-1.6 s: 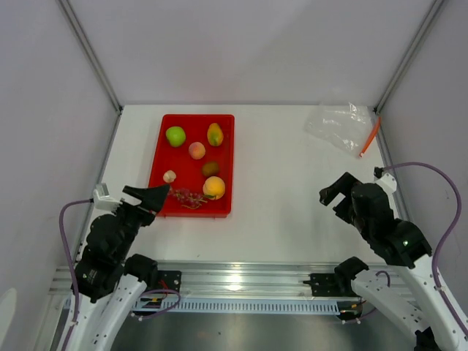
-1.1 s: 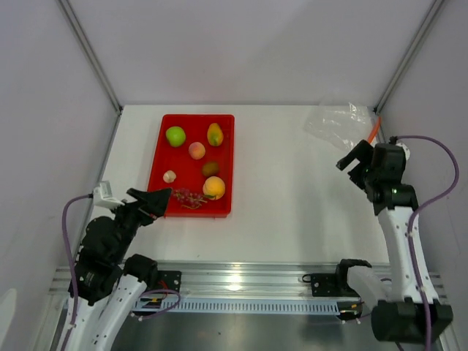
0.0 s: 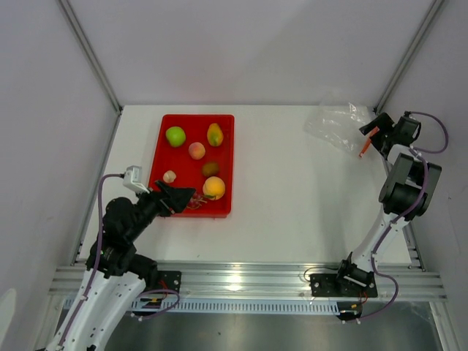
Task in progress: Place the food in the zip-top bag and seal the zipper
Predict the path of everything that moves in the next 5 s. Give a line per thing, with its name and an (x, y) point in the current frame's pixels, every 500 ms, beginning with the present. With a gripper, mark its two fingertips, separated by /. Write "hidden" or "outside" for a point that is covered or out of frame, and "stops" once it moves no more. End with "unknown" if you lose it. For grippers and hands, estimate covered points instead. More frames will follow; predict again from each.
clear zip-top bag with orange zipper: (342, 127) (335, 126) (327, 125) (316, 126) (306, 145) (260, 189) (252, 225) (247, 219) (248, 229) stops
robot's left gripper: (177, 191)/(194, 188) (177, 191)/(194, 188) (177, 191)/(194, 188) (182, 195)/(197, 193) (189, 204)/(201, 205) (201, 208)/(212, 210) (208, 219)/(218, 222) (209, 219)/(219, 221) (225, 217)/(237, 220) (228, 213)/(245, 215) (225, 218)/(242, 219)
robot's right gripper: (362, 129)/(375, 144) (355, 127)/(367, 140) (346, 131)/(348, 134) (337, 130)/(337, 130) (321, 124)/(321, 124) (272, 186)/(272, 186) (248, 235)/(248, 235) (248, 223)/(248, 223) (250, 234)/(250, 234) (246, 242)/(246, 242) (247, 238)/(247, 238)

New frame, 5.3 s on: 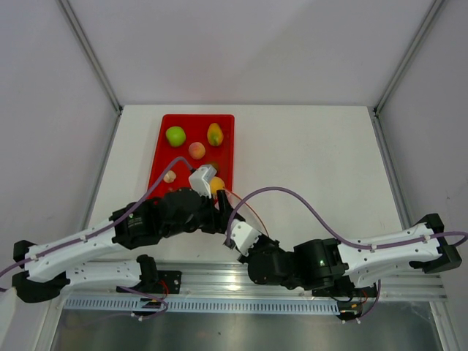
clear zip-top bag with orange zipper: (246, 231) (246, 231) (247, 230) (249, 231) (252, 231) (261, 228) (268, 227) stops
robot's left gripper: (229, 218)/(244, 220) (234, 221)/(234, 221) (237, 220)/(237, 220) (237, 222)/(237, 222) (241, 224)/(241, 224) (258, 222)/(258, 222) (274, 216)/(274, 216) (262, 230)/(262, 230) (245, 246)/(245, 246) (237, 235)/(239, 236) (217, 226)/(232, 230)
robot's right gripper: (245, 239)/(245, 239) (244, 242)/(249, 236) (235, 253)/(256, 227) (244, 213)/(267, 197) (259, 218)/(263, 216) (272, 213)/(272, 213) (296, 200)/(296, 200) (287, 207)/(287, 207) (277, 219)/(277, 219) (271, 221)/(271, 221) (268, 220)/(268, 220)

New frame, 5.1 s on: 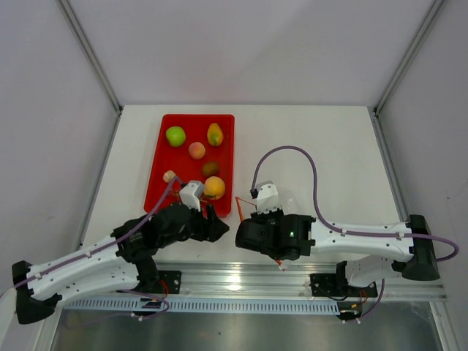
clear zip-top bag with orange zipper: (271, 227) (272, 227) (272, 227) (273, 226) (276, 224) (276, 224) (278, 224) (279, 224) (280, 224) stops
robot's left gripper: (212, 222)/(228, 226) (174, 190)/(199, 183) (160, 185)/(181, 170) (160, 193)/(176, 174) (161, 193)/(172, 173) (165, 188)/(174, 168) (166, 186)/(174, 166) (167, 186)/(173, 167) (166, 184)/(173, 165) (167, 182)/(174, 165) (168, 185)/(173, 171)
robot's right gripper: (269, 219)/(269, 219) (270, 218)/(270, 218) (270, 218)/(270, 218) (270, 218)/(270, 218) (274, 216)/(274, 216) (272, 217)/(272, 217) (274, 218)/(274, 218) (276, 218)/(276, 218) (276, 218)/(276, 218) (277, 217)/(277, 217) (281, 215)/(281, 215)

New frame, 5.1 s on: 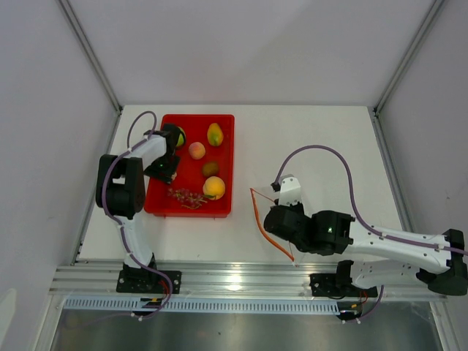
clear zip-top bag with orange zipper: (284, 223) (282, 223) (282, 223) (283, 223) (283, 223) (279, 224) (275, 226) (272, 225) (270, 226) stops
white garlic bulb: (170, 176) (170, 176) (170, 176) (169, 176) (173, 172) (192, 165) (215, 188) (230, 212) (244, 219) (250, 220) hidden
robot's left gripper: (168, 185)/(173, 171) (168, 184)/(173, 173) (165, 185)/(172, 170) (167, 178)/(169, 174) (170, 176)/(173, 171) (187, 167)/(192, 161) (213, 192)/(218, 190) (229, 218)/(235, 218) (241, 223)/(247, 222) (246, 223)/(253, 221) (241, 221)/(260, 216)
robot's right gripper: (281, 215)/(281, 215) (279, 216)/(279, 216) (279, 216)/(279, 216) (280, 215)/(280, 215) (279, 215)/(279, 215) (274, 216)/(274, 216) (270, 217)/(270, 217) (267, 216)/(267, 216) (263, 216)/(263, 216) stops

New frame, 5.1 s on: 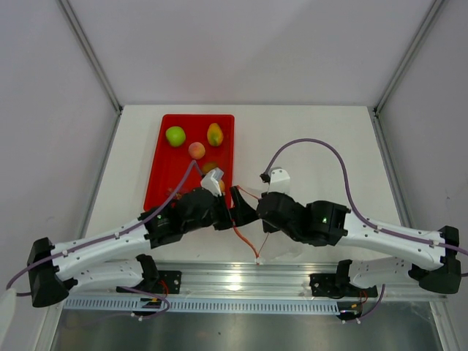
clear zip-top bag with orange zipper: (267, 227) (280, 226) (281, 226) (280, 226) (280, 227) (282, 228) (284, 228) (283, 228) (280, 227) (276, 223) (270, 222)
large round yellow-orange fruit: (214, 188) (214, 188) (214, 188) (214, 188) (214, 188) (214, 188) (214, 188) (211, 189) (204, 190) (204, 199) (222, 207)
robot's left gripper: (240, 219)/(259, 215) (205, 203)/(225, 197) (181, 189)/(201, 170) (194, 185)/(212, 166) (201, 194)/(216, 175) (207, 196)/(220, 178) (210, 197)/(221, 182) (206, 199)/(218, 182) (197, 198)/(211, 180) (197, 204)/(213, 192) (222, 206)/(229, 207)
robot's right gripper: (263, 215)/(263, 215) (276, 215)/(276, 215) (277, 215)/(277, 215) (277, 216)/(277, 216) (279, 218)/(279, 218) (280, 219)/(280, 219) (281, 219)/(281, 219) (280, 218)/(280, 218) (277, 218)/(277, 218) (271, 213)/(271, 213) (260, 212)/(260, 212)

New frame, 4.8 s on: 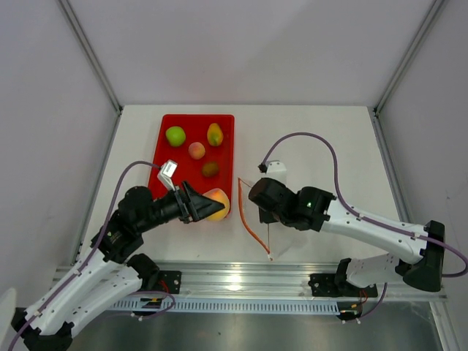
clear zip-top bag with orange zipper: (271, 221) (268, 224) (276, 230) (280, 228) (284, 227) (286, 225) stops
large round yellow-orange fruit: (214, 205) (241, 213) (256, 220) (269, 221) (282, 222) (288, 223) stops
robot's left gripper: (215, 206)/(224, 205) (242, 214)/(249, 215) (254, 221)/(267, 222) (254, 220)/(273, 222) (233, 204)/(253, 207) (194, 183)/(216, 173) (173, 177)/(192, 158) (173, 205)/(186, 184) (173, 215)/(179, 192) (173, 212)/(177, 188) (176, 204)/(180, 181)
robot's right gripper: (262, 210)/(262, 210) (260, 213)/(260, 213) (272, 214)/(272, 214) (280, 214)/(280, 214) (285, 214)/(285, 214) (287, 213)/(287, 213) stops

